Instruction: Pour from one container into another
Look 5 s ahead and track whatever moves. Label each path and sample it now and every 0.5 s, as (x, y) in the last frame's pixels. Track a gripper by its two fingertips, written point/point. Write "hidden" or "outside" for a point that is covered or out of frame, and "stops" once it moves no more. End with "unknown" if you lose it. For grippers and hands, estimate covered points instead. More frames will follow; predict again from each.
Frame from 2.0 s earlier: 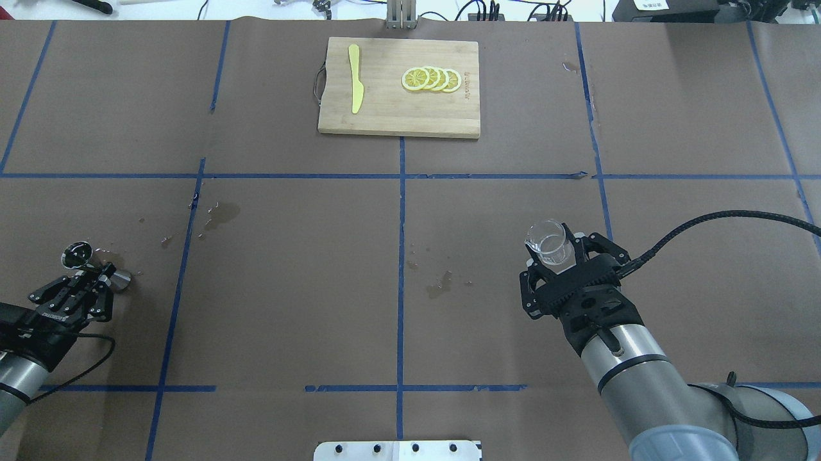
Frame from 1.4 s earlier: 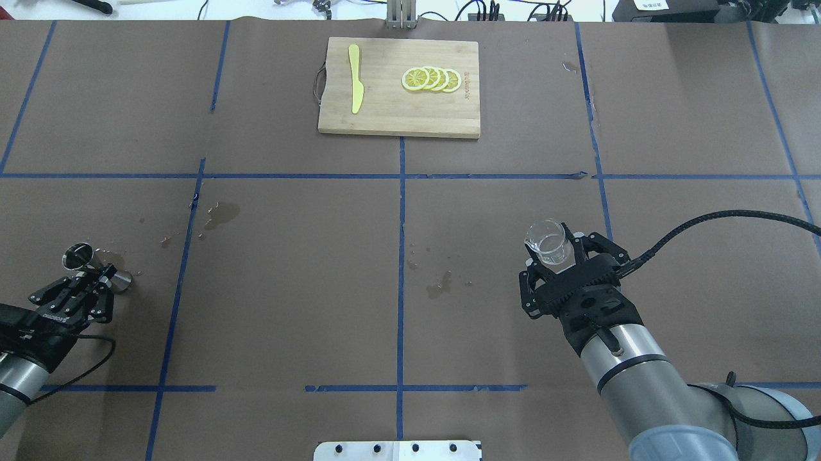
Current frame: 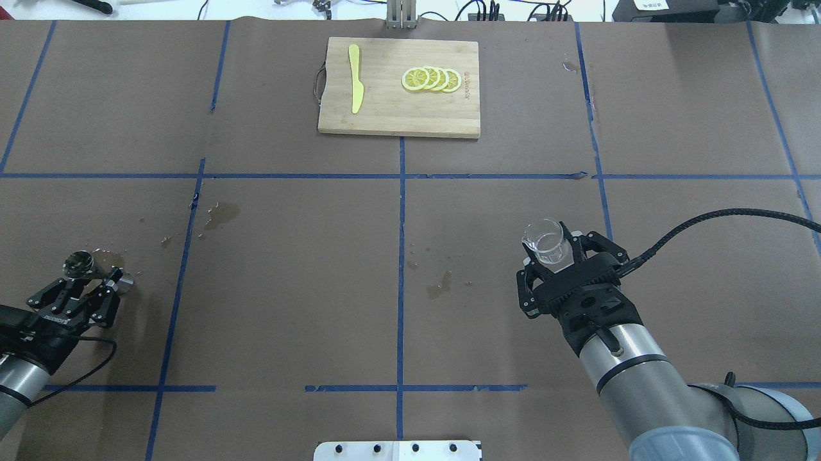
small clear glass cup: (545, 243) (545, 243) (546, 243) (547, 244) (548, 244) (562, 248) (598, 255) (645, 263) (655, 270) (646, 276) (641, 279)
robot's left gripper: (92, 262)/(119, 268) (80, 265)/(125, 276) (63, 274)/(107, 289) (39, 306)/(78, 327) outside/(13, 343) outside outside outside outside stops
robot's right gripper: (527, 240)/(557, 223) (527, 240)/(557, 223) (527, 240)/(557, 223) (527, 240)/(557, 223) (529, 241)/(560, 226) (539, 244)/(570, 234) (581, 247)/(610, 240) (634, 253)/(660, 249) (629, 265)/(655, 260) (621, 270)/(646, 265) (621, 274)/(646, 268)

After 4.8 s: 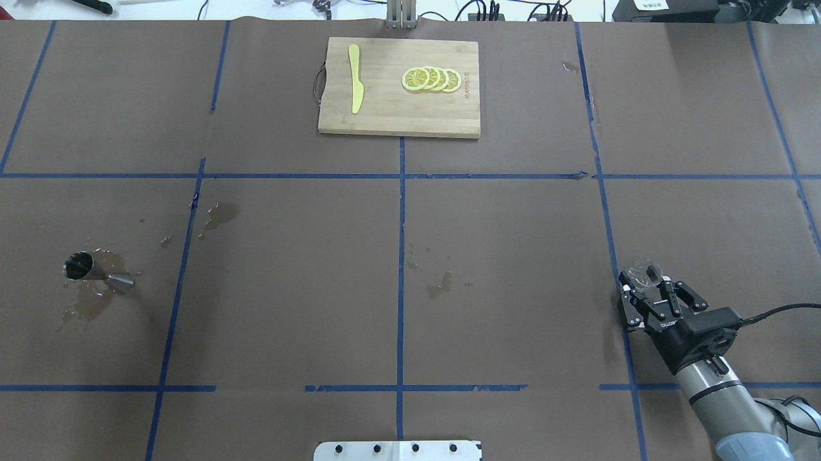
robot's right gripper: (621, 273)/(646, 267) (621, 275)/(646, 269) (620, 276)/(645, 270) (619, 278)/(648, 271) (616, 283)/(649, 275) (627, 304)/(670, 290) (655, 327)/(695, 308) (701, 340)/(737, 319) (749, 294)/(786, 277) (804, 240)/outside outside

